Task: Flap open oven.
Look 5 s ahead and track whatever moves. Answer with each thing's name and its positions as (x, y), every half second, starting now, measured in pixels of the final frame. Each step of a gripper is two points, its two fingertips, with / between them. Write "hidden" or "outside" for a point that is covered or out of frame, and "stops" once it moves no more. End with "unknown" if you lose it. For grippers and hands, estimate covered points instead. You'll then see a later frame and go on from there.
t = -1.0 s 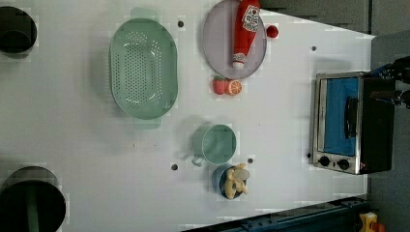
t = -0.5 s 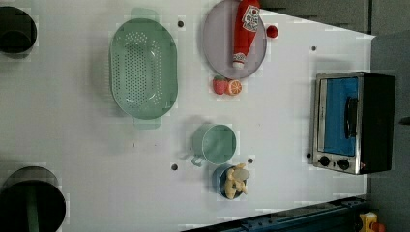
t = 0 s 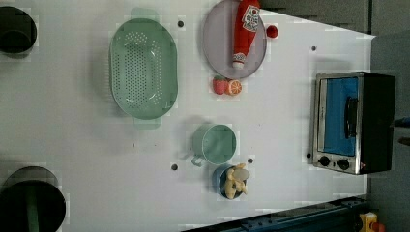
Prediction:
blue oven door with black handle: (340, 117) (340, 117) (340, 117) (340, 117) (340, 117) (340, 117) (340, 117) (340, 117) (333, 117) (321, 117) (310, 116)
robot gripper: (390, 124)/(398, 140) (380, 135)/(383, 141) (372, 129)/(373, 131) (373, 125)/(374, 128) (369, 127)/(370, 129) (358, 125)/(359, 128) (353, 123)/(353, 125) (348, 120)/(348, 123) (333, 117)/(333, 120) (311, 115)/(311, 118) (296, 116)/(296, 119)

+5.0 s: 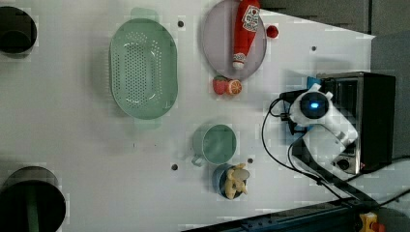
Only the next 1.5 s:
robot gripper: (297, 116)/(297, 119) (290, 116)/(290, 118) (292, 110)/(292, 113) (294, 89)/(294, 98)

